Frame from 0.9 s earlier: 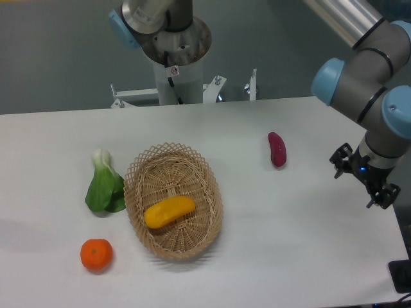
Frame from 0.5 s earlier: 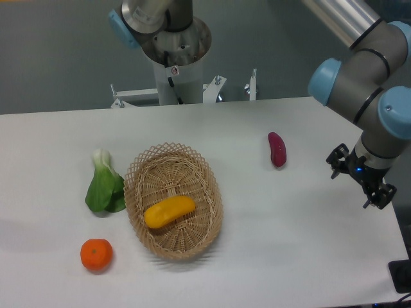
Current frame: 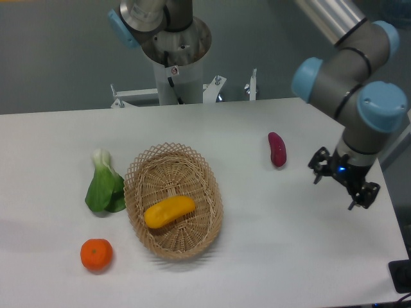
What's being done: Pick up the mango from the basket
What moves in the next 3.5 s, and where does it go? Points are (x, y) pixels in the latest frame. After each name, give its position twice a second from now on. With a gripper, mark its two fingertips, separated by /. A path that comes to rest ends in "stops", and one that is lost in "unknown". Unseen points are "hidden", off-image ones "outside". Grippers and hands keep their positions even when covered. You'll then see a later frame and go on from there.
yellow mango: (170, 212) (170, 212) (170, 212) (170, 212) (171, 212) (173, 213) (197, 214) (242, 213)
gripper: (354, 206)/(322, 181) (283, 204)/(255, 180) (211, 212)/(188, 186) (198, 213)/(177, 187) (188, 219)/(167, 194) (184, 212)/(178, 204) (207, 210)/(199, 202) (255, 211)/(244, 202)

